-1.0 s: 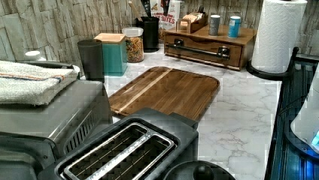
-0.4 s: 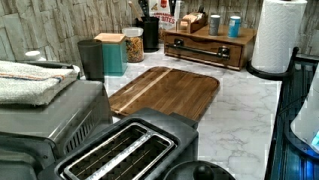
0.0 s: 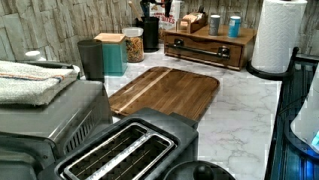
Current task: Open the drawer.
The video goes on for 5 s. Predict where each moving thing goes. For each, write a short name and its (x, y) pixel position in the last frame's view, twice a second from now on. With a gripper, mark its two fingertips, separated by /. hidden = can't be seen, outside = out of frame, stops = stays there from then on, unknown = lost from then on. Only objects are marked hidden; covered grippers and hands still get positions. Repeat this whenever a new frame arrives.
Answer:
wooden drawer with black handle: (207, 47) (207, 47) (207, 47) (207, 47) (207, 47) (207, 47) (207, 47) (207, 47) (207, 47) (203, 50) (196, 54)
black robot gripper: (148, 18)/(167, 16) (165, 25)/(180, 19) (178, 32)/(192, 24) (181, 39)/(194, 31) (184, 46)/(196, 37) (186, 54)/(197, 44) (185, 60)/(197, 50) (184, 63)/(196, 53) (182, 64)/(194, 54) (175, 68)/(188, 57) (166, 74)/(180, 63)

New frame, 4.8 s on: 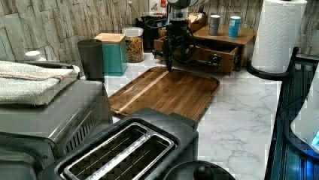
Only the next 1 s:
wooden drawer with black handle: (199, 52) (193, 56) (191, 58)
black robot gripper: (169, 71)/(183, 60) (163, 78)/(176, 66) (161, 80)/(175, 67)

